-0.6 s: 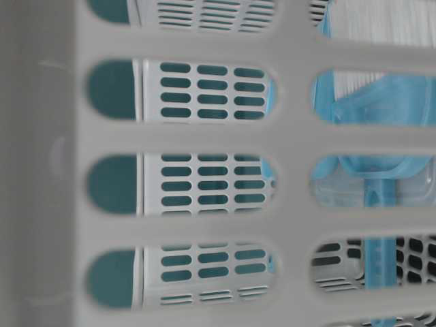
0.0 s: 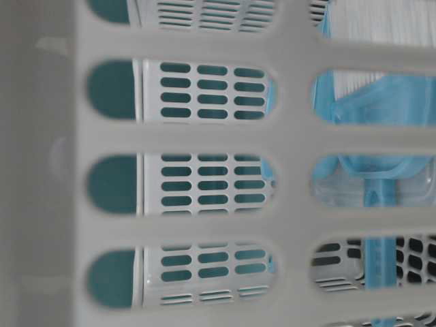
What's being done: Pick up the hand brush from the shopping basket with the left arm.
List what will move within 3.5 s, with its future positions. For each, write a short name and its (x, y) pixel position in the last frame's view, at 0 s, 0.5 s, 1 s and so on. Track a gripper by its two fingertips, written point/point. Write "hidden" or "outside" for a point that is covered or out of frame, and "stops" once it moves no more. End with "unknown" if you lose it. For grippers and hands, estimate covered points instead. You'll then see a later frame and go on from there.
blue hand brush with dustpan: (383, 119) (383, 119) (383, 119) (383, 119) (383, 119) (323, 108) (225, 90) (126, 72)
black robot gripper: outside outside (208, 244)/(204, 251) (364, 261)/(354, 304) (431, 260)/(422, 318) outside outside outside

